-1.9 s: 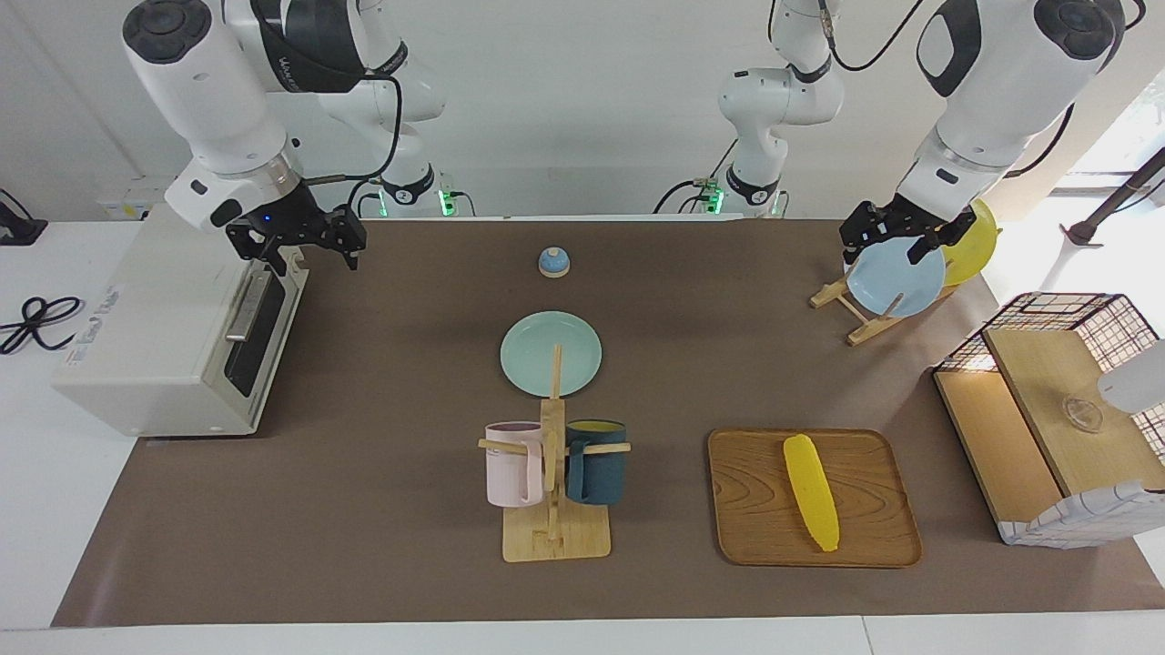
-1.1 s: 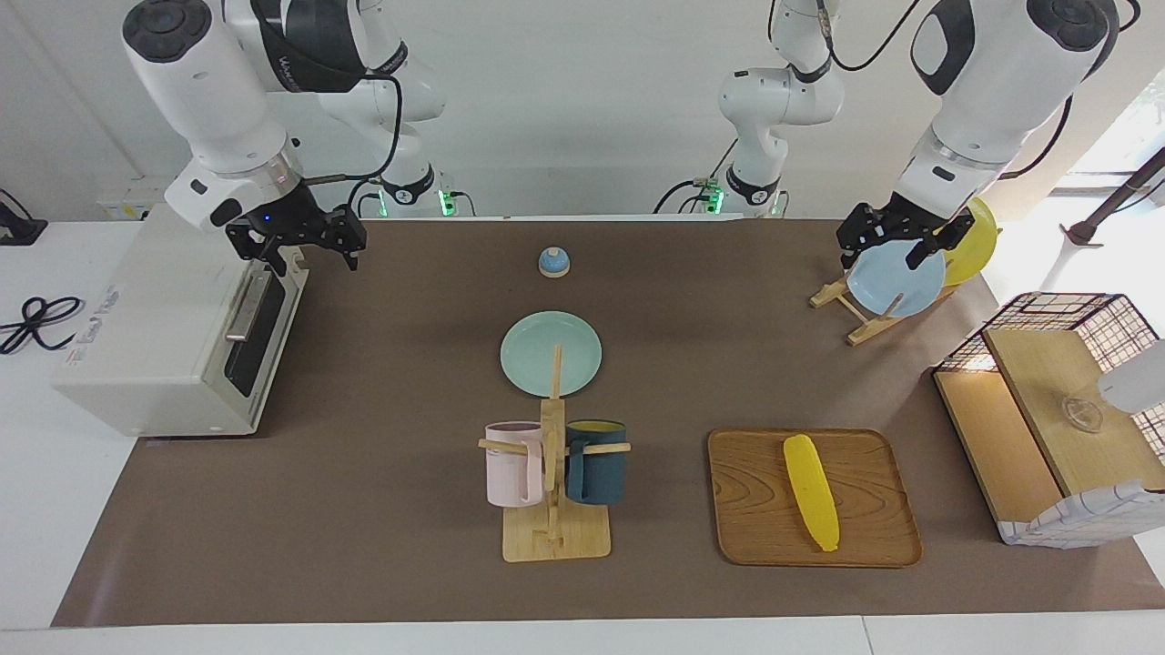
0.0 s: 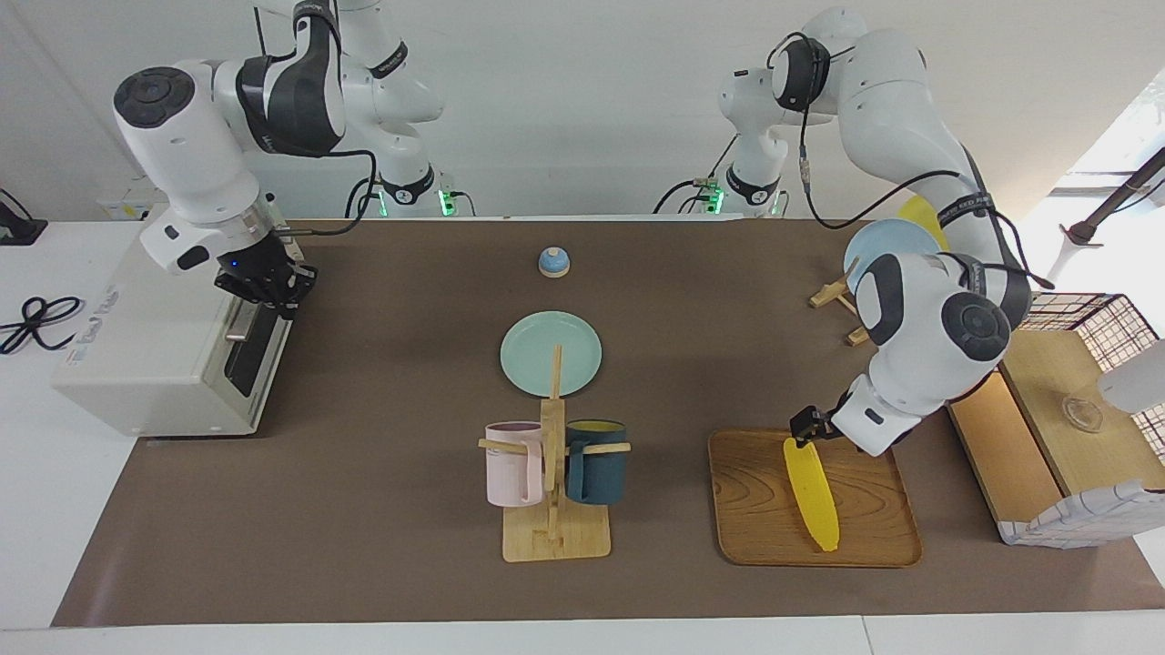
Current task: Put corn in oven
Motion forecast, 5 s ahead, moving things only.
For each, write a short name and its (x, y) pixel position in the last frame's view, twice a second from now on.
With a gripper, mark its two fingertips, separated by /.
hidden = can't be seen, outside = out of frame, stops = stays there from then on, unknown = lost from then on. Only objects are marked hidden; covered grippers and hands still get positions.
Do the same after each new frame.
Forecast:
yellow corn cob: (812, 491) (812, 491) (812, 491) (808, 486) (780, 427) (716, 362) (615, 332) (561, 336) (556, 348) (566, 354) (565, 353)
oven door with glass window: (262, 337) (262, 337) (262, 337) (262, 337) (265, 337) (278, 339) (302, 348) (316, 356) stops
robot's left gripper: (803, 447)/(859, 450) (799, 479)/(854, 482) (788, 483)/(840, 487) (792, 481)/(821, 484) (785, 436)/(815, 435) (679, 346)/(709, 345) (576, 321)/(603, 322) (536, 330)/(562, 331) (534, 338)/(560, 340) (546, 355)/(573, 356) (541, 352)/(587, 352)
robot's right gripper: (287, 316)/(287, 316) (256, 318)/(257, 318) (248, 318)/(249, 318) (243, 316)/(244, 316) (247, 316)/(247, 316) (300, 328)/(301, 328) (353, 358)/(353, 358) (369, 376)/(369, 376) (400, 376)/(401, 376) (375, 321)/(417, 319) (369, 300)/(415, 298)

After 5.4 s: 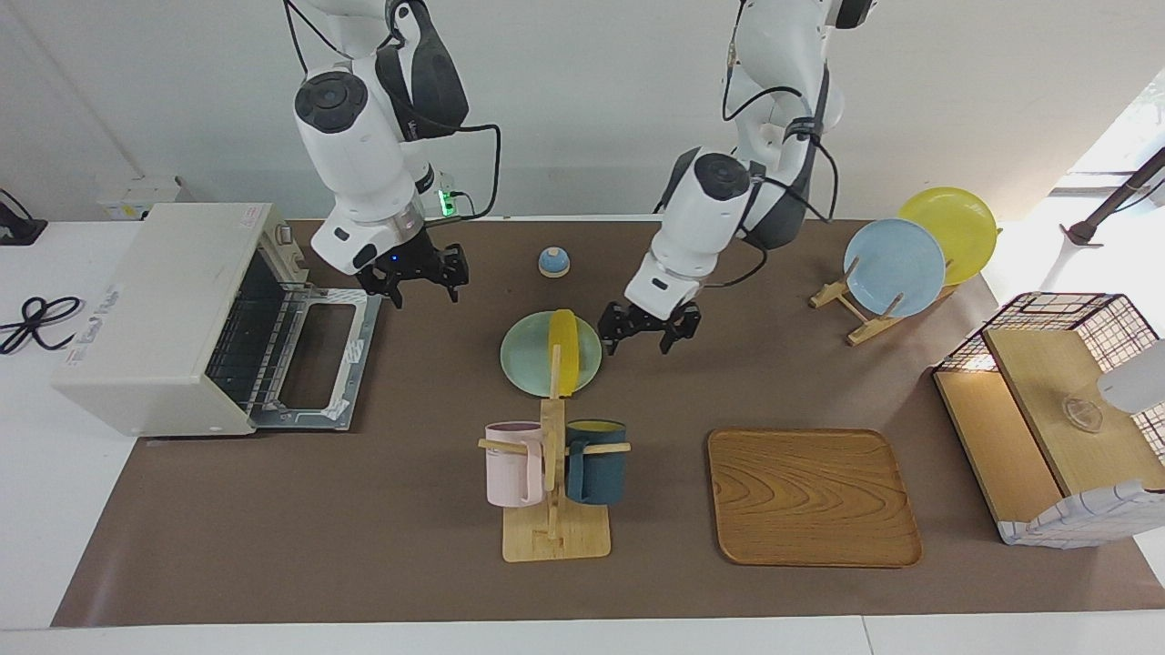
yellow corn cob: (564, 351) (564, 351) (564, 351) (564, 351) (560, 354) (529, 350) (480, 342) (409, 328) (317, 319) (249, 337) (243, 343)
pale green plate: (552, 353) (552, 353) (552, 353) (552, 353) (554, 354) (533, 348) (495, 336) (430, 321) (336, 321) (269, 337) (254, 341)
robot's left gripper: (618, 354)/(667, 353) (763, 354)/(817, 350) (857, 318)/(914, 318) (846, 293)/(902, 294) (845, 285)/(904, 286) (849, 261)/(910, 262) stops
robot's right gripper: (402, 305)/(454, 299) (506, 333)/(561, 325) (582, 359)/(631, 355) (595, 364)/(640, 359) (592, 367)/(618, 365) (586, 360)/(593, 360) (560, 343)/(561, 343) (484, 323)/(485, 323) (383, 325)/(384, 326) (312, 344)/(313, 344) (295, 348)/(297, 348)

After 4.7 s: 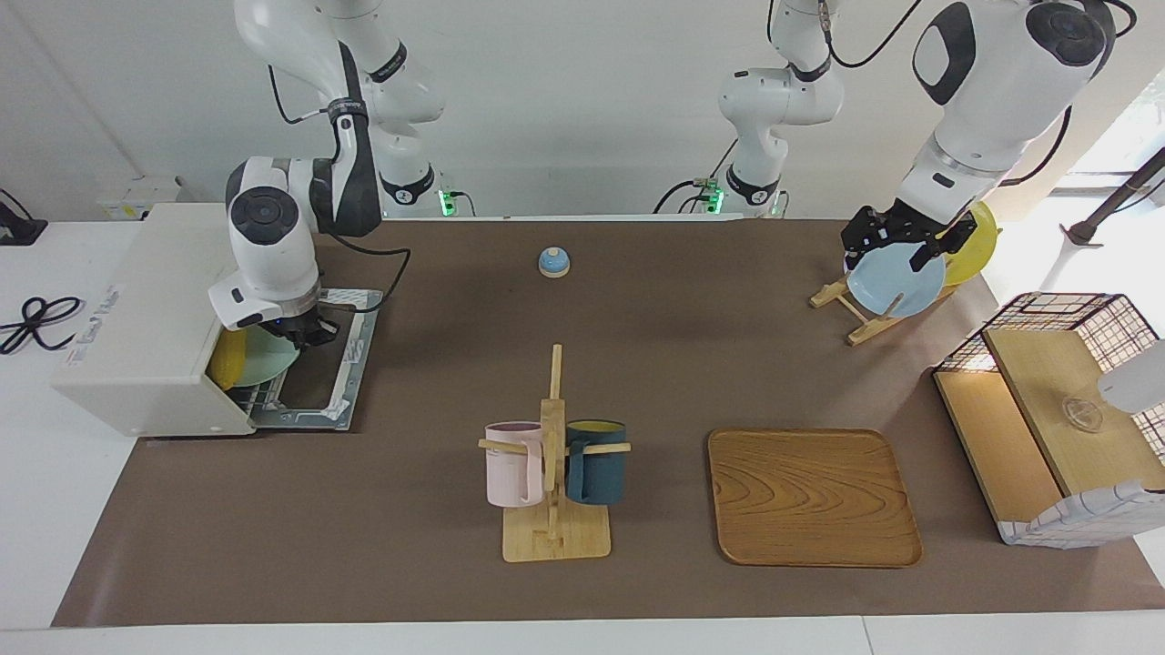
yellow corn cob: (231, 346) (249, 342) (266, 338) (268, 338) (269, 337) (269, 337) (266, 335) (251, 332) (233, 331) hidden hidden
pale green plate: (251, 344) (255, 340) (257, 340) (259, 338) (259, 338) (259, 338) (256, 338) (246, 336) (230, 335) stops
oven door with glass window: (320, 358) (320, 358) (320, 358) (320, 358) (320, 358) (320, 358) (318, 356) (302, 348) (276, 338) (264, 337) (262, 337)
robot's right gripper: (302, 347)/(302, 348) (295, 346)/(308, 349) (296, 343)/(323, 349) (376, 350)/(378, 350) (386, 359)/(386, 359) (372, 362)/(373, 362) (370, 361)/(371, 362) (346, 345)/(346, 345) (286, 317)/(287, 317) (257, 308)/(258, 309) (263, 278)/(263, 278)

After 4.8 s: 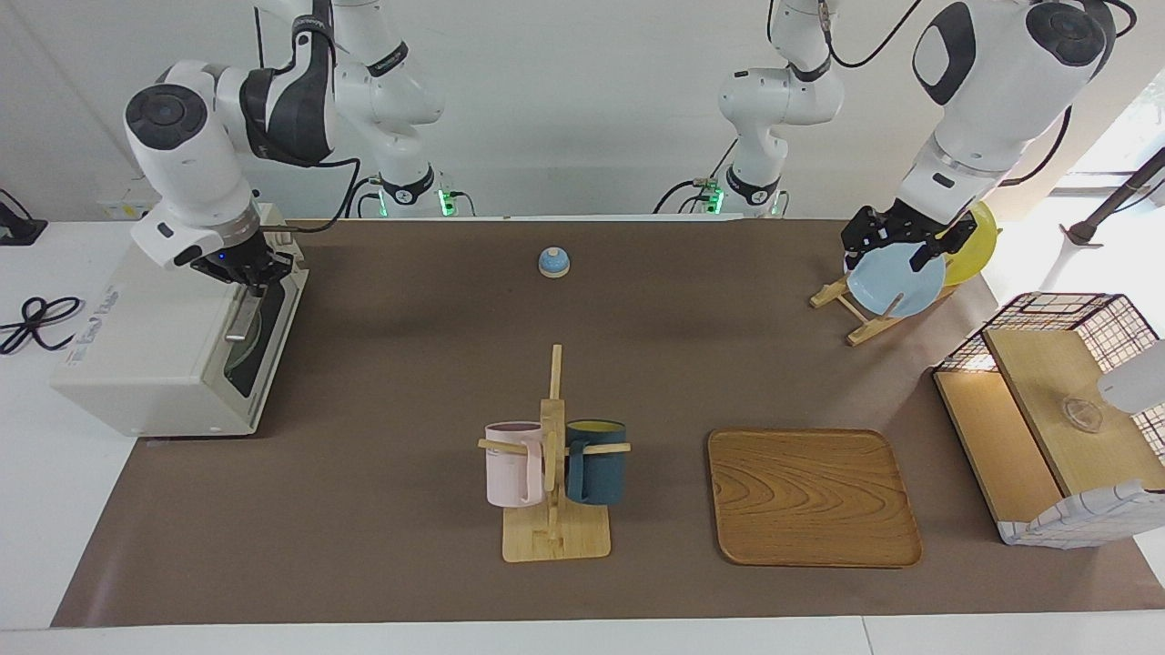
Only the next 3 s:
robot's right gripper: (257, 292)/(257, 292) (299, 274)/(309, 273) (294, 273)/(351, 267) (282, 271)/(348, 264) (278, 271)/(344, 265) (268, 268)/(335, 263) (267, 265)/(334, 260)

